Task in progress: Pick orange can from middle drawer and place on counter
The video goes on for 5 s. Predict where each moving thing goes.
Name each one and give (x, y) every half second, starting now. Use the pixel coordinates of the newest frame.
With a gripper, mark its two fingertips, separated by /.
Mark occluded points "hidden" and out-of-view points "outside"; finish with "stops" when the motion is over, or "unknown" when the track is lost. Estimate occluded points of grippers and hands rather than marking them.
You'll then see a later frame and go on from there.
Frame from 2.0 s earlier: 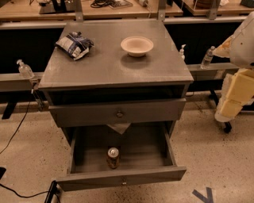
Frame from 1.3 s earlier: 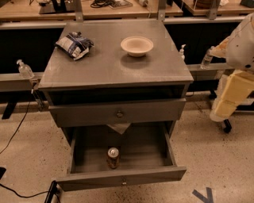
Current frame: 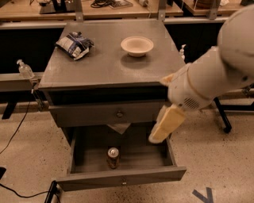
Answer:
robot gripper with yellow fingers: (153, 140)/(161, 81) (133, 162)/(144, 105) (127, 169)/(139, 113) (116, 162)/(130, 114) (113, 160)/(125, 115) (113, 160)/(122, 115) (113, 160)/(119, 115) (118, 170)/(120, 127) (119, 180)/(120, 138) (115, 176)/(119, 137) (110, 168)/(117, 133)

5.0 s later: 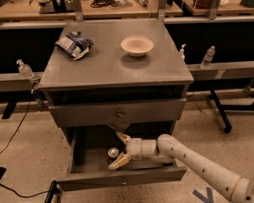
orange can: (113, 158) (113, 158) (113, 158) (113, 157) (114, 156) (113, 154) (110, 149) (109, 136) (111, 118) (113, 100) (114, 83)
robot gripper with yellow fingers: (110, 168)/(117, 133) (107, 166)/(115, 133) (106, 164)/(114, 137) (107, 160)/(113, 143) (109, 159)/(114, 145) (109, 157)/(114, 143) (106, 153)/(110, 138) (106, 141)/(108, 124) (109, 122)/(109, 104) (112, 102)/(111, 84) (113, 85)/(110, 67)

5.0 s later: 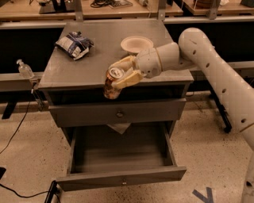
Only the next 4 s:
orange can: (114, 83) (116, 68) (120, 56) (119, 55) (117, 60) stops
robot gripper with yellow fingers: (113, 85)/(110, 67) (116, 69)/(114, 51) (118, 56)/(120, 38) (115, 52)/(120, 38) (111, 56)/(116, 44) (111, 56)/(116, 45) (110, 56)/(115, 44) (109, 56)/(117, 40) (110, 54)/(121, 27)

